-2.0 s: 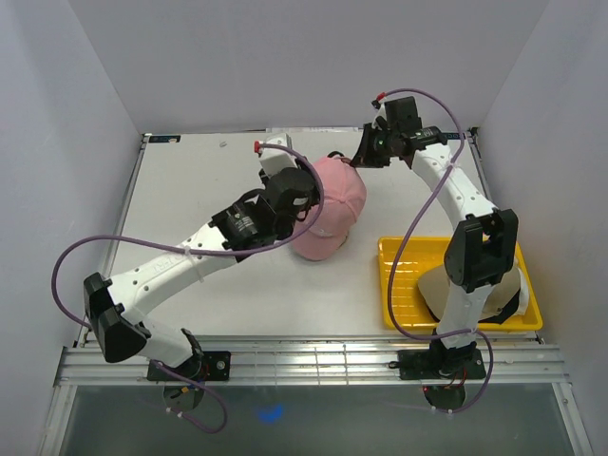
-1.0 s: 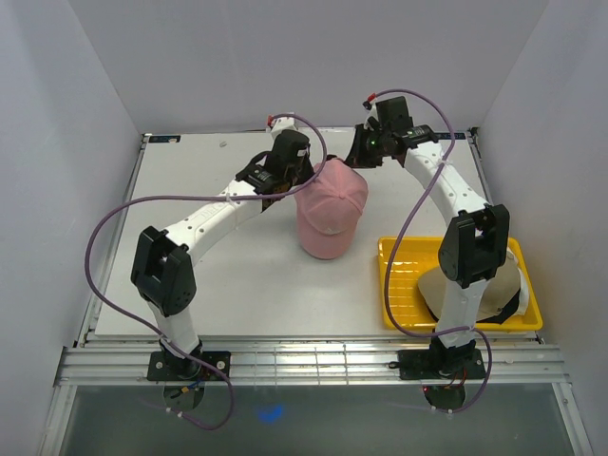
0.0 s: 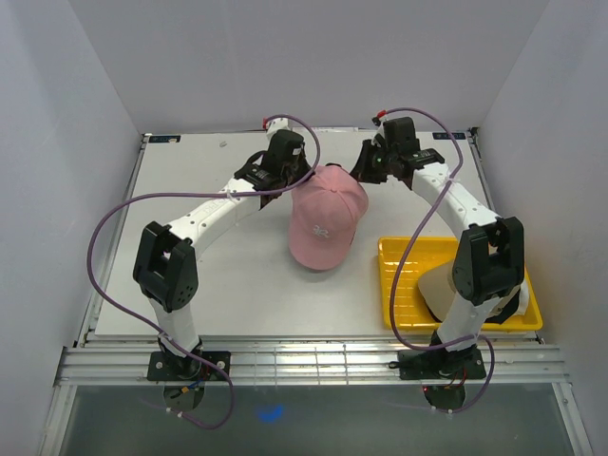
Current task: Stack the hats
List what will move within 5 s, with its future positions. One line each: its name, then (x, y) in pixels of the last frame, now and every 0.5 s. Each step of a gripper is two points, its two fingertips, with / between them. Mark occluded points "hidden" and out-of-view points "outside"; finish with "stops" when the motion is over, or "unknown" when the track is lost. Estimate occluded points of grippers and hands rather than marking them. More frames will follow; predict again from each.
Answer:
tan cap: (469, 285) (469, 285) (469, 285) (469, 285) (469, 285) (469, 285) (469, 285) (469, 285) (468, 284) (454, 252) (428, 211)
robot's left gripper: (307, 169)/(307, 169) (300, 171)/(308, 168) (289, 173)/(308, 168) (285, 164)/(307, 158) (300, 137)/(323, 133) (339, 166)/(363, 169) (335, 176)/(358, 179) (333, 185)/(356, 189) (329, 191)/(352, 195) (331, 204)/(353, 208) (348, 204)/(370, 207)
robot's right gripper: (349, 178)/(350, 179) (345, 171)/(354, 173) (338, 162)/(360, 166) (339, 159)/(365, 164) (384, 139)/(413, 147) (451, 220)/(483, 241) (503, 242)/(529, 267) (496, 243)/(521, 270) (497, 257)/(501, 262) (490, 222)/(494, 226) (468, 181)/(471, 186)

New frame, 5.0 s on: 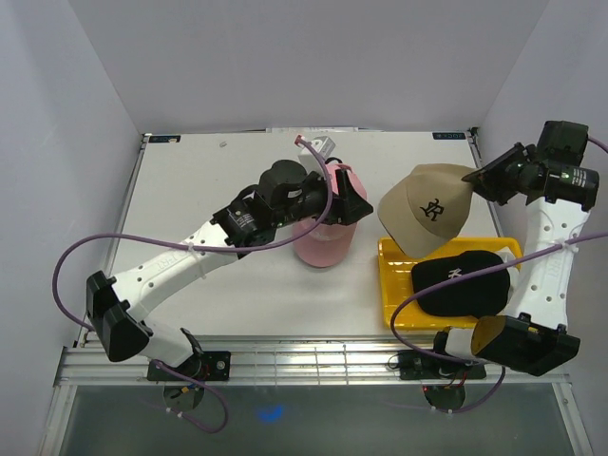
tan cap: (427, 208) (407, 192) (400, 183) (396, 173) (378, 140) (345, 101) (345, 126) (354, 119) (345, 125) (337, 140) (333, 159)
robot's left gripper: (350, 204)/(372, 207) (360, 212)/(383, 214) (361, 203)/(382, 203) (372, 194)/(372, 194) (349, 146)/(349, 146) (321, 113)/(321, 113) (321, 149)/(321, 149) (328, 142)/(328, 142) (318, 159)/(318, 159) (317, 178)/(317, 178) (326, 199)/(326, 199)
robot's right gripper: (465, 179)/(468, 184) (444, 164)/(446, 169) (437, 158)/(439, 163) (435, 156)/(436, 162) (421, 121)/(438, 145) (405, 131)/(424, 154) (377, 148)/(394, 170) (349, 151)/(362, 176) (351, 158)/(352, 162) (348, 173)/(348, 173) (351, 188)/(351, 189)

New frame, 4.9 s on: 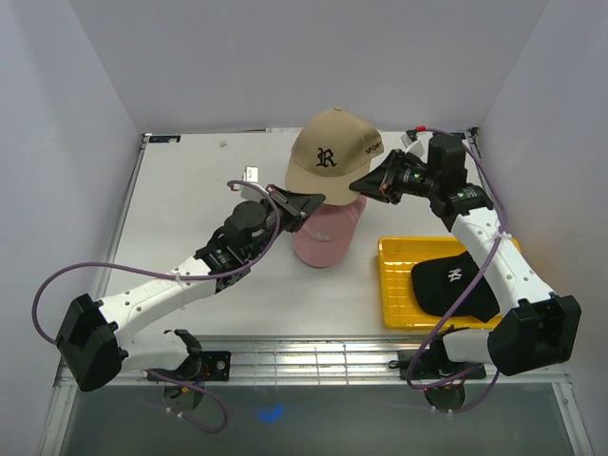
tan cap: (333, 157) (331, 168) (328, 178) (329, 189) (327, 197) (325, 206) (323, 214) (323, 220) stops
robot's left gripper: (324, 197)/(324, 197) (329, 209)/(329, 209) (331, 221)/(331, 221) (331, 234)/(331, 234) (325, 251)/(325, 251) (323, 257)/(323, 257) (321, 264)/(321, 264) (319, 270)/(319, 270) (318, 271)/(318, 271) (315, 274)/(315, 274) (314, 275)/(314, 275)
robot's right gripper: (350, 187)/(351, 187) (351, 196)/(351, 197) (352, 204)/(352, 205) (352, 218)/(352, 219) (348, 234)/(349, 235) (347, 241)/(347, 241) (346, 248)/(346, 248) (345, 253)/(350, 256) (358, 238)/(372, 244) (356, 177)/(370, 181) (339, 176)/(357, 182)

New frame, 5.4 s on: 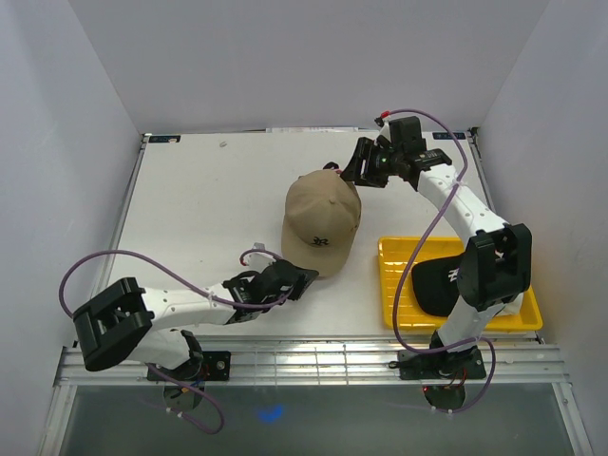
robot's left gripper: (315, 276)/(315, 276) (312, 278)/(312, 278) (304, 293)/(308, 287) (298, 300)/(304, 291) (290, 300)/(290, 300) (303, 243)/(303, 243) (293, 224)/(303, 216) (296, 222)/(296, 222) (292, 235)/(292, 235) (290, 244)/(290, 244) (283, 231)/(286, 229)
robot's right gripper: (340, 179)/(354, 183) (339, 181)/(353, 185) (339, 183)/(354, 186) (340, 183)/(356, 187) (348, 183)/(368, 187) (342, 171)/(365, 174) (329, 179)/(353, 180) (330, 183)/(352, 184) (331, 187)/(353, 188) (333, 190)/(356, 191) (338, 191)/(363, 192)

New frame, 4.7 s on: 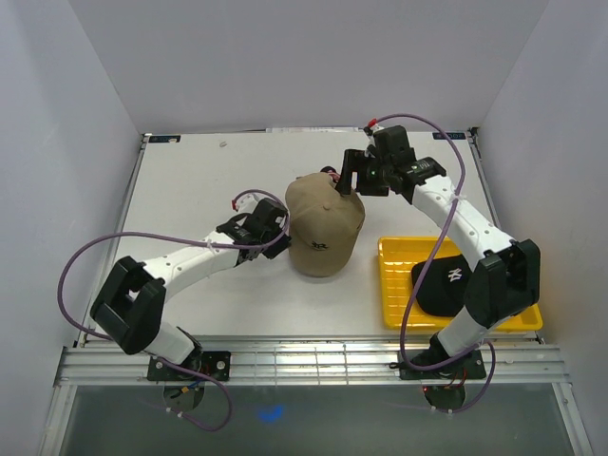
robot's left gripper: (287, 243)/(287, 243) (278, 226)/(286, 220) (290, 195)/(305, 188) (384, 225)/(401, 228) (399, 276)/(416, 277) (412, 283)/(427, 280) (409, 286)/(424, 282) (412, 287)/(427, 283) (417, 287)/(429, 283) (423, 286)/(430, 284) (428, 280)/(431, 279)
robot's right gripper: (336, 190)/(359, 192) (339, 187)/(365, 189) (368, 165)/(396, 169) (410, 163)/(440, 169) (403, 185)/(431, 190) (402, 198)/(428, 202) stops

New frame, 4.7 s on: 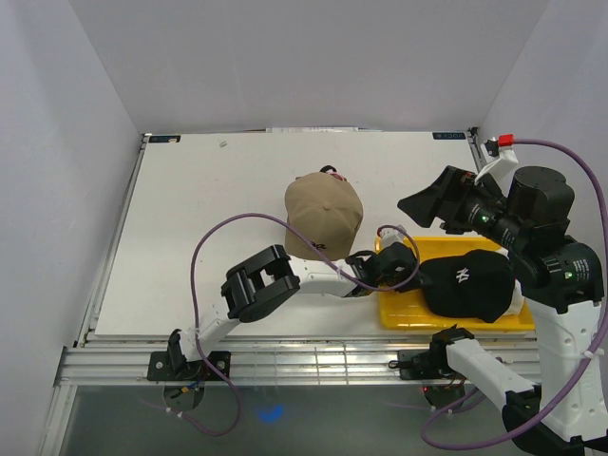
black cap: (468, 284) (469, 280) (464, 252) (440, 204) (390, 166) (345, 156) (325, 168) (325, 184) (325, 189) stops
robot's left gripper: (426, 284)/(431, 283) (431, 271)/(433, 270) (424, 248)/(425, 248) (402, 207)/(402, 206) (352, 179)/(352, 179) (306, 181)/(306, 180) (295, 195)/(295, 195) (306, 216)/(307, 216) stops
robot's right gripper: (400, 200)/(427, 205) (401, 196)/(428, 200) (409, 170)/(441, 176) (403, 136)/(434, 146) (398, 115)/(422, 130) (378, 121)/(399, 137) (372, 132)/(394, 147) (368, 137)/(391, 150) (354, 136)/(379, 145) (341, 144)/(364, 149) (348, 146)/(354, 147)

